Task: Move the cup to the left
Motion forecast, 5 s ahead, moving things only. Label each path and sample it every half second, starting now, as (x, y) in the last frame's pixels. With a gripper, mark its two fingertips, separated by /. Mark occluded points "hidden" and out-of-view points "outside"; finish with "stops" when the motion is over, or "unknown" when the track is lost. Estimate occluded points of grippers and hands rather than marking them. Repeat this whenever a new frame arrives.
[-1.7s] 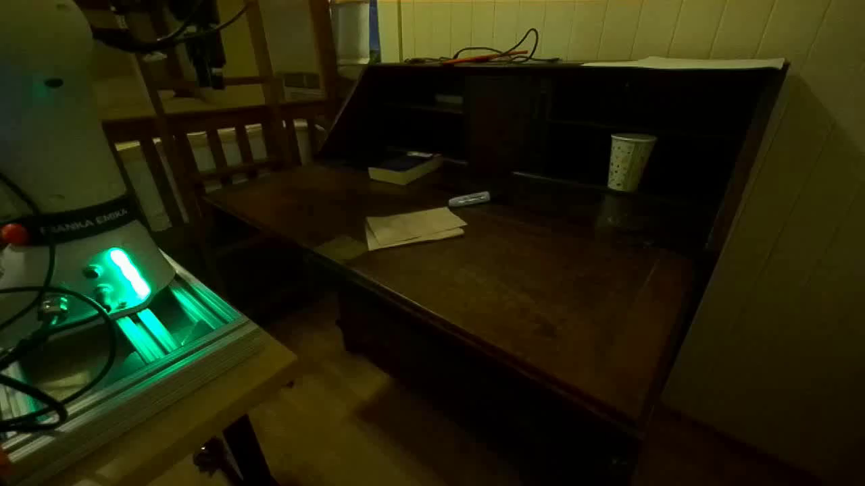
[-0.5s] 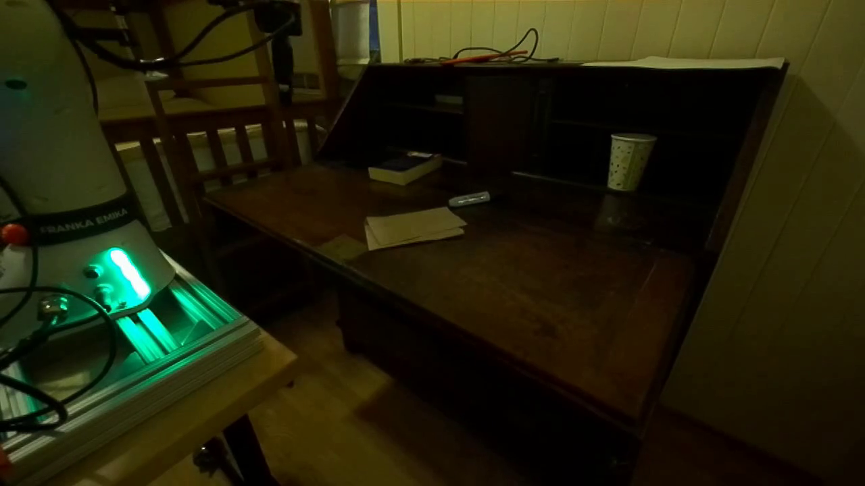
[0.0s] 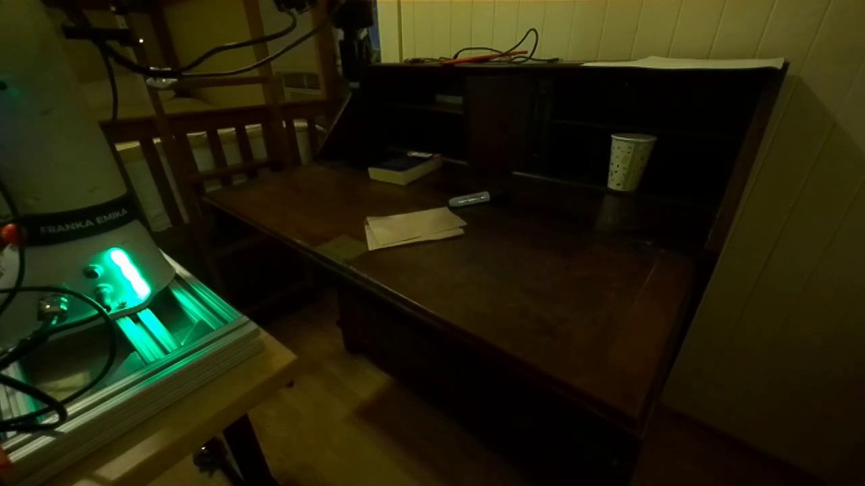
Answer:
gripper: (359, 99)/(367, 85) (393, 94)/(406, 79) (404, 90)/(420, 74) (478, 83)/(492, 61) (538, 97)/(549, 74) (574, 118)/(584, 96) (578, 114)/(589, 92) (586, 133)/(599, 110) (603, 141)/(615, 117) (615, 153)/(628, 128) (625, 154)/(638, 127)

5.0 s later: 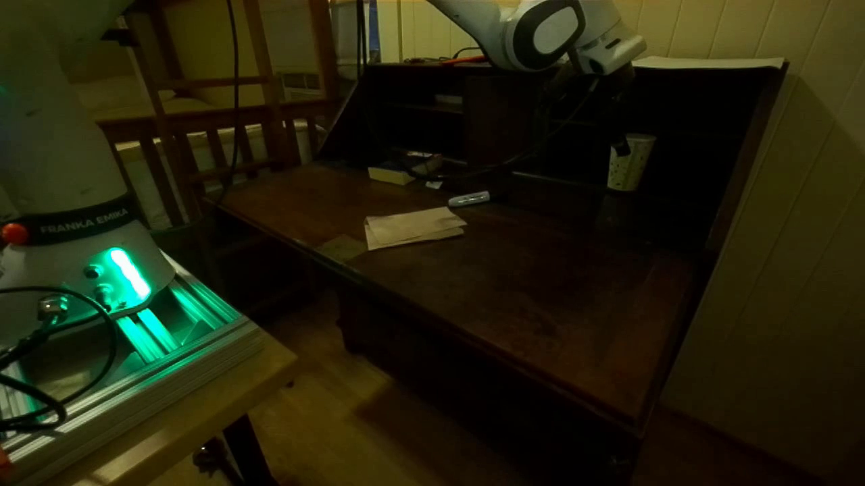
white dotted paper cup: (629, 162) (629, 162) (629, 162) (627, 161) (625, 164) (639, 165) (648, 166) (657, 168) (661, 174) stops
gripper: (625, 154)/(638, 127) (626, 157)/(635, 136) (624, 161)/(633, 142) (623, 164)/(625, 159) (626, 164)/(626, 163) (641, 163)/(641, 163) (648, 167)/(648, 166) (658, 166)/(659, 166) (664, 172)/(664, 171) (675, 169)/(680, 157) (671, 173)/(679, 156)

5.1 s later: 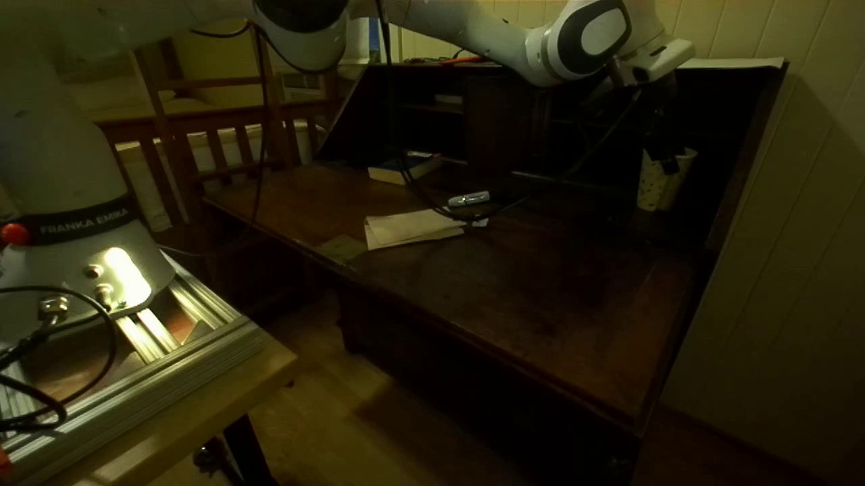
white dotted paper cup: (664, 180) (664, 174) (672, 155) (647, 149) (623, 143) (585, 138) (531, 131) (479, 126) (447, 122) (430, 120) (428, 126)
gripper: (672, 173)/(679, 158) (674, 167)/(675, 165) (680, 152)/(680, 151) (664, 143)/(664, 143) (638, 138)/(638, 138) (603, 131)/(602, 131) (555, 119)/(554, 119) (493, 117)/(492, 116) (461, 112)/(461, 111) (442, 108)/(441, 108) (440, 115)/(439, 115)

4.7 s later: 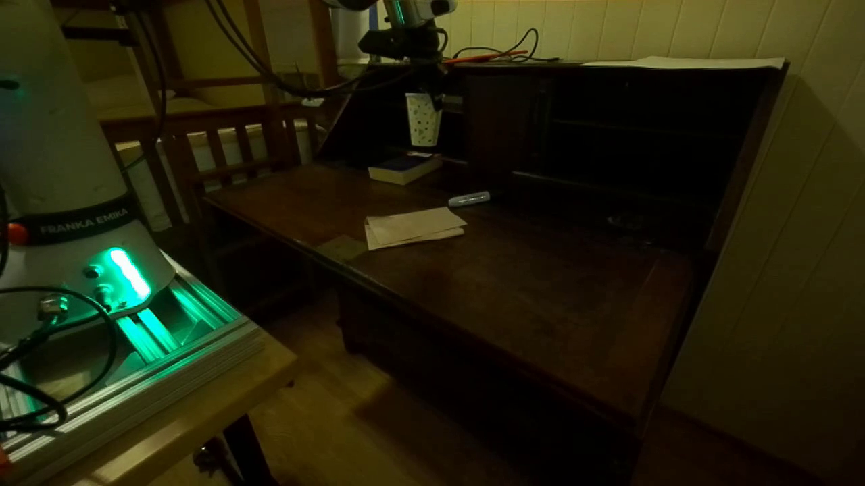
white dotted paper cup: (424, 120) (430, 130) (436, 140) (441, 150) (427, 151) (411, 147) (408, 139) (421, 131) (431, 131) (439, 133) (444, 138)
dark blue paperback book: (406, 167) (405, 167) (404, 167) (402, 167) (392, 166) (379, 164) stops
gripper: (439, 108)/(439, 108) (441, 122)/(441, 122) (455, 125)/(454, 124) (455, 141)/(454, 141) (440, 143)/(439, 143) (423, 138)/(423, 138) (419, 131)/(419, 130) (435, 122)/(435, 121) (447, 123)/(446, 123) (453, 125)/(453, 125) (458, 131)/(457, 131)

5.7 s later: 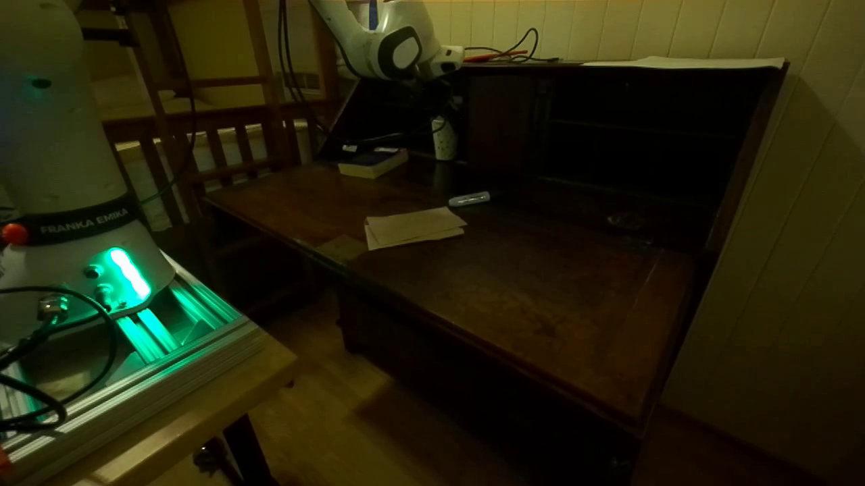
gripper: (458, 131)/(456, 129) (463, 128)/(453, 121) (466, 124)/(449, 115) (464, 119)/(445, 113) (458, 123)/(436, 119) (443, 136)/(426, 134) (423, 141)/(419, 139) (424, 137)/(424, 137) (427, 134)/(427, 134) stops

